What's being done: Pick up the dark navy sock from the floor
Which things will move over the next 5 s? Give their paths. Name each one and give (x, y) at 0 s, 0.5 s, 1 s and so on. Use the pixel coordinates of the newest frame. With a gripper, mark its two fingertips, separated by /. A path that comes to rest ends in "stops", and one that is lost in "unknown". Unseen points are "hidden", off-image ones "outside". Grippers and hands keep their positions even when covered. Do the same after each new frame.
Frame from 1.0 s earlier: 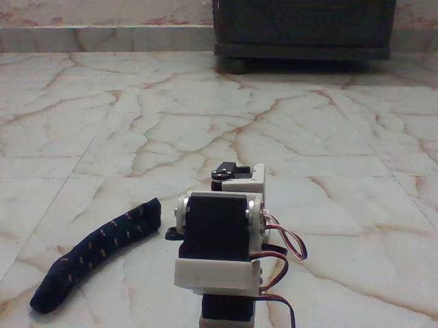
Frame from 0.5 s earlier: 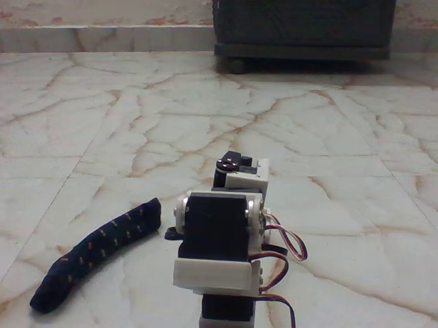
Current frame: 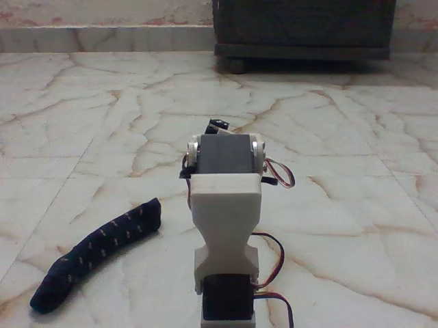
dark navy patterned sock: (94, 251) (94, 251) (94, 251) (94, 251) (94, 251) (97, 245) (131, 225) (210, 195) (254, 191) (265, 202) (266, 196)
gripper: (234, 148)/(234, 148) (185, 204)/(185, 204) (144, 223)/(144, 223) (114, 265)/(107, 260) (104, 284)/(98, 279) (96, 271)/(96, 271) (120, 218)/(120, 218) (209, 187)/(209, 187) (236, 190)/(236, 190) (244, 169)/(244, 169) (254, 161)/(253, 161)

